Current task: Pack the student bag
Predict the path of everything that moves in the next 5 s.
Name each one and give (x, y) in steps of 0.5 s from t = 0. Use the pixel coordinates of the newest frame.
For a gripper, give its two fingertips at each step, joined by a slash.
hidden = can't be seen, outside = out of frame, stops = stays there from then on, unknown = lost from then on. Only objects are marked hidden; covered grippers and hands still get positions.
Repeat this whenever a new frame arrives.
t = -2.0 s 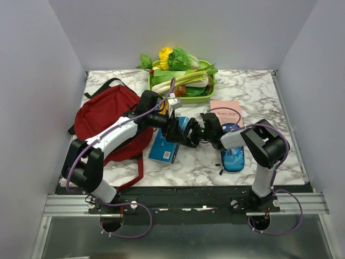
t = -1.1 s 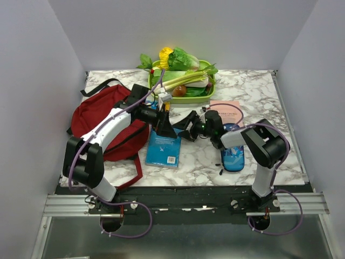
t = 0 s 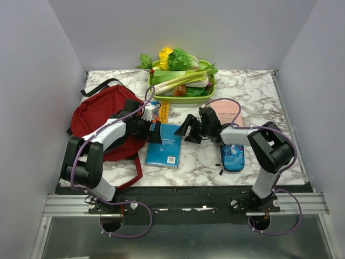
red backpack: (110, 123) (110, 123) (110, 123) (110, 123) (110, 123) (110, 123) (110, 123) (110, 123) (111, 123) (120, 125) (125, 131)
blue book: (164, 145) (164, 145) (169, 144) (175, 142) (177, 138) (179, 141) (180, 144) (182, 146) (182, 146) (170, 119) (162, 118)
robot's left gripper: (149, 137)/(161, 142) (151, 141)/(164, 147) (156, 140)/(168, 143) (166, 141)/(175, 143) (165, 131)/(174, 136) (139, 114)/(149, 125) (125, 123)/(137, 136) (122, 125)/(133, 136) (125, 126)/(127, 128) (126, 100)/(126, 100) (133, 120)/(133, 120)
robot's right gripper: (175, 134)/(185, 139) (172, 134)/(181, 140) (174, 132)/(181, 139) (173, 137)/(178, 142) (177, 135)/(179, 137) (181, 142)/(184, 144) (182, 142)/(184, 144) (182, 142)/(184, 144) (182, 143)/(184, 144) (172, 118)/(174, 120) (162, 113)/(164, 115)

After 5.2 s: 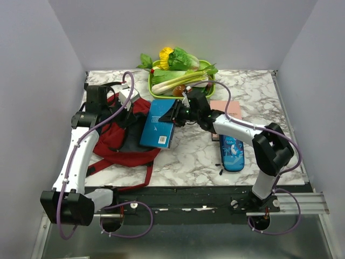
blue book: (159, 123) (160, 134) (151, 131) (143, 131) (138, 134) (140, 135) (138, 139) stops
yellow illustrated paperback: hidden (153, 111) hidden hidden (153, 111) (153, 111) (153, 111) (151, 111) (151, 111) (155, 115) (169, 126)
robot's left gripper: (137, 118)/(137, 118) (148, 118)/(148, 118) (147, 111)/(147, 111) (147, 112)/(147, 112) (146, 117)/(146, 117) (140, 118)/(140, 118) (127, 127)/(127, 127) (126, 126)/(126, 126) (124, 124)/(124, 124) (125, 123)/(125, 123) (126, 120)/(126, 120)
robot's right gripper: (160, 120)/(162, 122) (160, 132)/(163, 134) (151, 132)/(154, 135) (138, 124)/(140, 126) (130, 137)/(140, 141) (154, 123)/(162, 127) (172, 97)/(181, 100) (162, 110)/(172, 112) (166, 111)/(166, 111) (175, 120)/(175, 120) (193, 144)/(193, 144)

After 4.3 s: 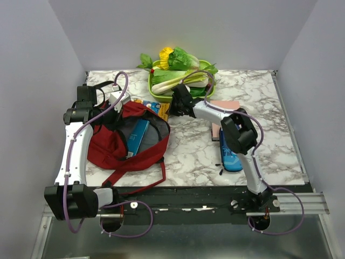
blue book: (137, 138) (137, 138) (137, 138) (137, 138) (137, 139) (135, 139) (133, 139) (130, 140) stops
yellow illustrated paperback: (150, 111) (164, 122) (178, 133) (179, 135) (174, 137) (170, 139) (167, 140) (163, 142) (172, 139) (185, 134) (185, 134)
robot's left gripper: (124, 123)/(124, 123) (126, 121)/(126, 121) (126, 119)/(126, 119) (126, 119)/(126, 119) (127, 119)/(127, 119) (129, 119)/(129, 119) stops
robot's right gripper: (168, 113)/(168, 113) (194, 135)/(194, 135) (183, 148)/(194, 148) (184, 121)/(194, 121) (178, 131)/(188, 130) (173, 135)/(181, 134) (173, 139)/(175, 139) (171, 139)/(171, 139) (179, 130)/(179, 130) (176, 109)/(180, 110) (183, 126)/(198, 126)

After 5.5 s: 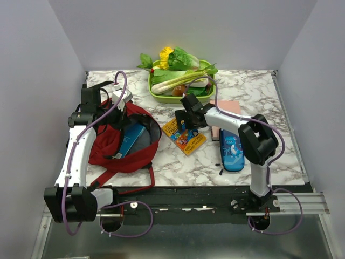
yellow illustrated paperback: (184, 135) (177, 137) (174, 138) (177, 137) (178, 138) (178, 138) (176, 138) (174, 138) (172, 134) (167, 131) (159, 134)
robot's left gripper: (131, 121)/(131, 121) (131, 122)/(131, 122) (130, 121)/(130, 121) (130, 126)/(130, 126) (135, 125)/(135, 125) (134, 126)/(134, 126) (134, 127)/(134, 127) (135, 130)/(135, 130) (135, 130)/(135, 130) (133, 129)/(133, 129) (132, 124)/(132, 124)
robot's right gripper: (180, 131)/(195, 128) (186, 128)/(186, 128) (180, 130)/(180, 130) (175, 115)/(175, 115) (158, 111)/(158, 111) (189, 126)/(205, 127) (184, 139)/(193, 139) (184, 138)/(184, 138) (178, 130)/(178, 130) (178, 120)/(178, 120) (168, 131)/(168, 131)

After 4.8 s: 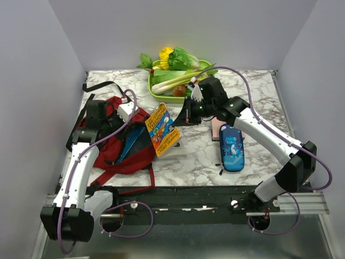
yellow illustrated paperback: (164, 131) (153, 138) (142, 135) (135, 135) (135, 136) stops
blue pencil case: (232, 147) (232, 147) (232, 147) (232, 147) (232, 147) (232, 147) (232, 147) (232, 147) (226, 148) (210, 150) (201, 151)
robot's right gripper: (173, 125)/(173, 125) (162, 131)/(162, 131) (148, 125)/(148, 125) (130, 138)/(136, 140) (146, 141)/(147, 141) (129, 131)/(137, 133) (194, 97)/(209, 104) (233, 119)/(246, 128) (225, 130)/(235, 138) (205, 128)/(214, 134) (208, 137)/(217, 145)

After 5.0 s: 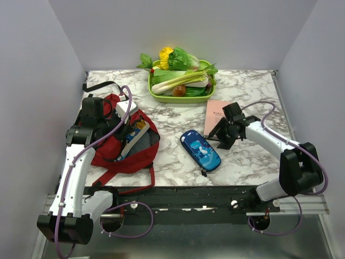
pink book: (221, 120) (221, 120) (222, 120) (223, 119) (223, 119) (223, 119) (224, 119) (225, 119) (223, 119) (211, 117) (203, 115)
robot's right gripper: (209, 138)/(217, 146) (205, 129)/(210, 138) (207, 133)/(208, 136) (216, 135)/(216, 135) (211, 108)/(218, 112) (212, 117)/(218, 118) (208, 116)/(212, 116) (209, 119)/(211, 119) (212, 120)/(212, 120) (214, 115)/(214, 115) (203, 104)/(203, 104)

